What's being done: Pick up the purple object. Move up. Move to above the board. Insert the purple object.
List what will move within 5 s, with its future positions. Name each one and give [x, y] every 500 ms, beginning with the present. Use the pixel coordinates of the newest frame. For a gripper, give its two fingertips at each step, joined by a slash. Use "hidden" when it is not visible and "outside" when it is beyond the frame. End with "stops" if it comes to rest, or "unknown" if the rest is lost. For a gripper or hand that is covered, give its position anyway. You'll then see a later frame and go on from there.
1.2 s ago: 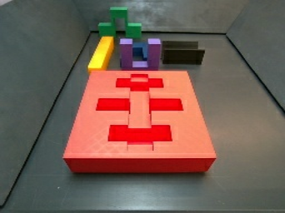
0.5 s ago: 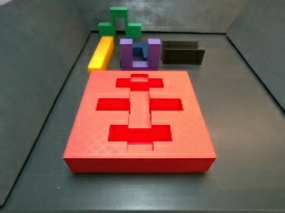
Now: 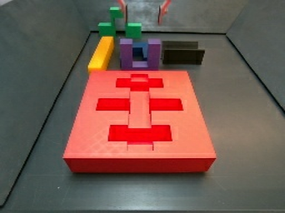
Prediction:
purple U-shaped block: [140, 59] [140, 59] [140, 59] [140, 59] [140, 59] [136, 59] [138, 58] [134, 57] [130, 57] [132, 36] hidden
gripper: [158, 24]/[126, 23] [156, 33]/[123, 31] [148, 36]/[115, 34] [146, 41]/[113, 39] [138, 49]/[107, 48] [130, 53]/[116, 53] [131, 52]/[117, 52] [127, 52]/[113, 51] [124, 51]/[110, 50] [124, 23]/[109, 22] outside

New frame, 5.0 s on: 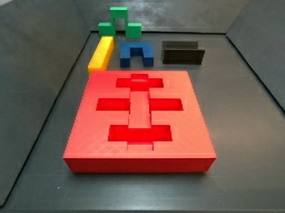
purple U-shaped block: hidden hidden hidden [146, 16] [141, 64] [142, 81] [143, 99] [143, 109] [142, 109] [140, 111] [140, 119]
gripper: outside outside outside outside [125, 63]/[94, 62] [124, 83]/[95, 82] [124, 100]/[96, 100] [131, 103]/[104, 103] [130, 103]/[103, 103] [128, 104]/[101, 104] [128, 114]/[103, 113]

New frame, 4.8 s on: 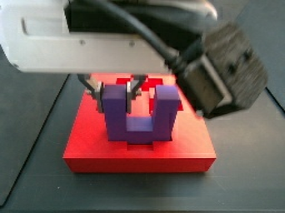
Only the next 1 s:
purple U-shaped block: [140, 115] [140, 126] [139, 129]
gripper: [128, 107]/[102, 107] [127, 122]/[103, 122] [126, 125]/[103, 125]

